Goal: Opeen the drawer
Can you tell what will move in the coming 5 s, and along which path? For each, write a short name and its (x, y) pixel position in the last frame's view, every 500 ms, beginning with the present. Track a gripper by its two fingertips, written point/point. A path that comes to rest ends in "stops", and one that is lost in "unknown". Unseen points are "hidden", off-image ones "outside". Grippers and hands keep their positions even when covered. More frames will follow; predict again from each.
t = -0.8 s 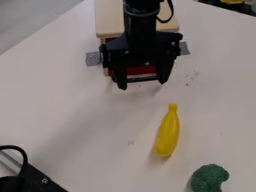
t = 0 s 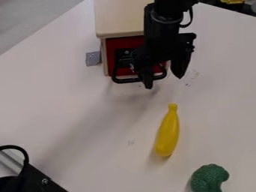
red wooden drawer with black handle: (138, 56) (138, 56) (138, 56) (138, 56) (138, 56) (138, 56) (138, 57) (138, 60) (139, 65) (139, 68) (139, 70)
black robot gripper: (149, 89)/(180, 78) (142, 89)/(165, 74) (135, 90)/(151, 69) (130, 94)/(142, 71) (126, 100)/(137, 76) (128, 94)/(132, 83) (128, 95)/(131, 85) (127, 101)/(130, 91) (127, 108)/(129, 97) (126, 112)/(128, 102) (125, 116)/(127, 106)

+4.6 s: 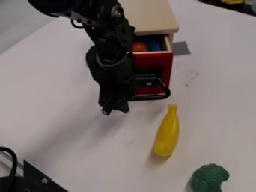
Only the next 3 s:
red wooden drawer with black handle: (139, 69) (139, 71) (139, 73) (140, 75) (141, 79) stops
black robot gripper: (126, 112)/(128, 102) (125, 118)/(127, 107) (124, 123)/(127, 112) (122, 130)/(128, 117) (120, 143)/(136, 123) (120, 145)/(143, 122) (128, 102)/(156, 81)

